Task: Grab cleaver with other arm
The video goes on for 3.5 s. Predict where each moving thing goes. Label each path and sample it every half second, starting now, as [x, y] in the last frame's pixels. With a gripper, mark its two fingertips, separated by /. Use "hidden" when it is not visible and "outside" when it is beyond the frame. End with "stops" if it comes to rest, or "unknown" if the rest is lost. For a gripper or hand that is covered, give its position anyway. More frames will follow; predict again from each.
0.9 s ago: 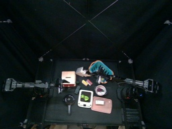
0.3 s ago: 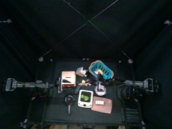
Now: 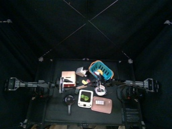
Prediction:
wooden toy cleaver: [81, 87] [82, 85] [82, 85] [82, 84] stops
robot's left gripper: [72, 82]/[72, 89] [75, 82]/[74, 89] [76, 81]/[76, 88] [77, 81]/[76, 87] [77, 80]/[76, 87] [78, 80]/[77, 87] [77, 81]/[77, 85] [77, 82]/[77, 84]
robot's right gripper: [90, 86]/[89, 84] [91, 83]/[90, 81] [91, 82]/[90, 81] [91, 82]/[91, 80] [92, 81]/[92, 80] [92, 82]/[92, 80] [92, 81]/[92, 80] [93, 83]/[92, 79]

